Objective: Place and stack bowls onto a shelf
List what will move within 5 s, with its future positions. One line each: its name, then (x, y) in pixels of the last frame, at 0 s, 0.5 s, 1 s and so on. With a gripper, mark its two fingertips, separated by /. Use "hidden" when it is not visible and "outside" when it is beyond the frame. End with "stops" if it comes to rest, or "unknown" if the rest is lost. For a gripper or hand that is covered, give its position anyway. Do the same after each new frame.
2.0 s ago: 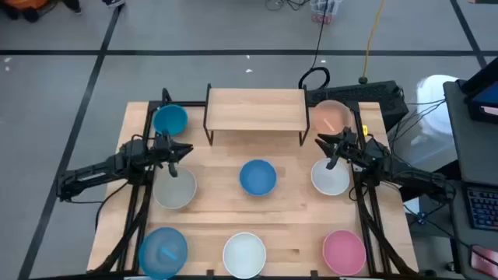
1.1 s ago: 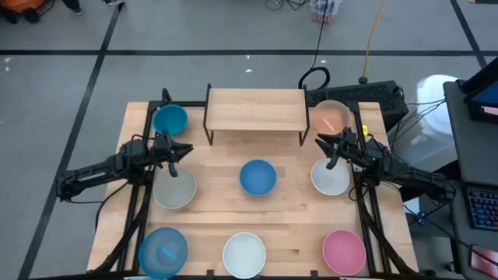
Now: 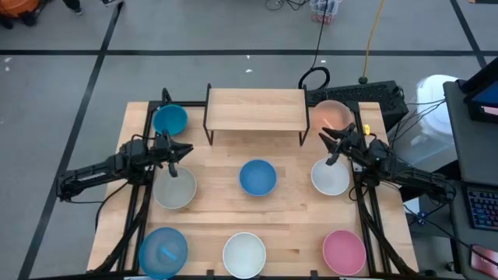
small white bowl: (330, 177) (330, 177) (330, 177) (330, 177) (330, 177) (330, 177) (330, 177) (330, 176) (331, 176) (323, 173) (308, 152)
robot's right gripper: (318, 134)/(321, 130) (330, 120)/(333, 116) (337, 113)/(340, 109) (336, 144)/(338, 140) (338, 155)/(340, 151) (332, 163)/(333, 160) (332, 162)/(333, 158) (333, 160)/(335, 157) (332, 163)/(333, 160) (329, 160)/(329, 160) (311, 133)/(311, 133)

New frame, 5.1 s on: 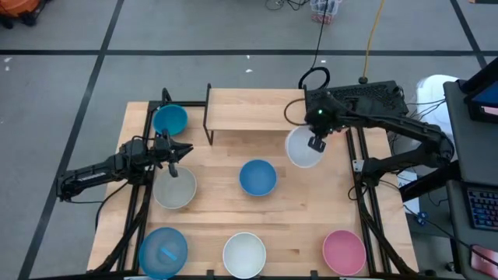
small white bowl: (305, 147) (295, 129) (285, 111) (284, 105) (288, 108) (283, 105) stops
robot's left gripper: (194, 147)/(194, 149) (194, 147)/(194, 149) (194, 147)/(194, 149) (194, 147)/(194, 149) (194, 147)/(194, 149) (194, 147)/(194, 149) (194, 147)/(194, 149) (193, 145)/(193, 147) (183, 136)/(184, 138) (185, 132)/(185, 135) (217, 158)/(216, 161)
robot's right gripper: (309, 128)/(309, 128) (285, 102)/(285, 102) (284, 87)/(284, 87) (293, 91)/(293, 91) (293, 92)/(293, 92) (291, 93)/(292, 89) (293, 89)/(295, 84) (297, 82)/(299, 77) (307, 76)/(310, 70) (319, 73)/(322, 67) (332, 72)/(336, 65)

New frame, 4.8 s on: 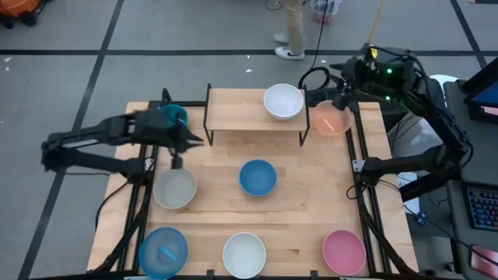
small blue bowl: (258, 177) (258, 177) (258, 177) (258, 177) (259, 177) (261, 177) (261, 173) (258, 170) (251, 150) (243, 111) (258, 82)
robot's left gripper: (206, 144)/(206, 147) (229, 173)/(228, 176) (239, 183)/(237, 185) (243, 186)/(241, 188) (243, 185)/(242, 187) (247, 185)/(245, 186) (252, 185)/(250, 187) (252, 186)/(252, 186) (249, 172)/(249, 172) (244, 132)/(244, 132) (257, 93)/(257, 93)
robot's right gripper: (326, 72)/(330, 66) (338, 71)/(343, 64) (345, 74)/(349, 67) (346, 74)/(351, 67) (346, 74)/(351, 68) stops

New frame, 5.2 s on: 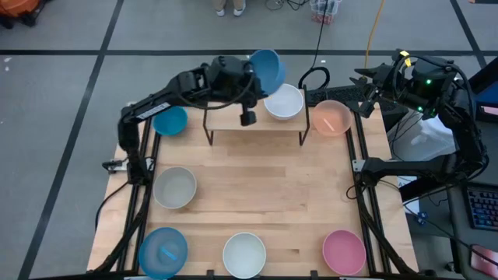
small white bowl: (283, 102) (283, 102) (281, 102) (279, 103) (276, 104) (275, 104) (275, 103) (273, 102) (270, 101) (268, 100) (266, 99)
small blue bowl: (266, 72) (280, 86) (281, 93) (279, 96) (277, 98) (276, 98) (275, 98) (275, 97) (274, 98) (271, 95) (269, 93)
robot's left gripper: (269, 96)/(269, 96) (281, 109)/(281, 109) (280, 115)/(280, 115) (279, 117)/(279, 118) (279, 113)/(279, 114) (279, 112)/(280, 114) (280, 111)/(280, 113) (280, 112)/(280, 112) (278, 108)/(279, 111) (277, 105)/(278, 108) (273, 107)/(274, 110)

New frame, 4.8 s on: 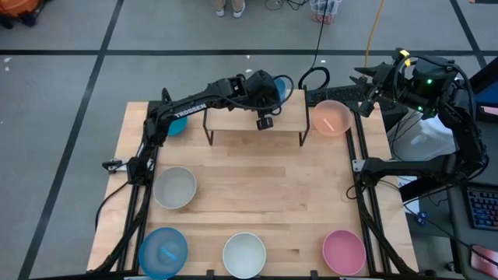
robot's left gripper: (273, 103)/(274, 106) (273, 106)/(273, 110) (270, 109)/(270, 113) (275, 113)/(274, 116) (273, 113)/(273, 114) (272, 107)/(272, 111) (271, 105)/(271, 110) (269, 110)/(269, 114) (272, 104)/(272, 108) (262, 86)/(263, 91) (242, 81)/(243, 85)
robot's right gripper: (349, 76)/(353, 69) (349, 76)/(353, 69) (349, 76)/(353, 69) (349, 76)/(353, 70) (349, 76)/(353, 70) (349, 76)/(353, 70) (349, 76)/(353, 70) (349, 76)/(353, 70) (349, 76)/(353, 70) (334, 80)/(337, 73) (290, 84)/(292, 77)

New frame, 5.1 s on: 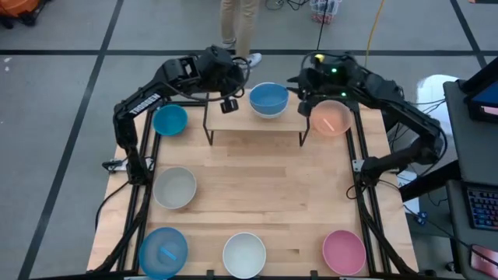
small white bowl: (268, 100) (268, 100) (268, 100) (268, 100) (269, 100) (269, 100) (272, 101) (277, 101) stops
small blue bowl: (269, 99) (269, 99) (268, 99) (268, 97) (269, 97) (269, 97) (272, 98) (278, 98) (282, 99) stops
robot's left gripper: (238, 79)/(239, 84) (229, 74)/(230, 78) (227, 74)/(229, 79) (226, 76)/(228, 80) (225, 80)/(227, 84) (239, 90)/(239, 94) (244, 97)/(244, 100) (258, 96)/(258, 100) (249, 98)/(249, 103) (236, 137)/(235, 141) (236, 175)/(235, 180)
robot's right gripper: (286, 87)/(288, 80) (271, 100)/(272, 94) (267, 108)/(268, 103) (266, 111)/(267, 106) (280, 97)/(281, 92) (305, 85)/(307, 79) (309, 84)/(311, 78) (309, 85)/(311, 79) (318, 86)/(321, 80) (326, 96)/(329, 90) (332, 96)/(335, 90)

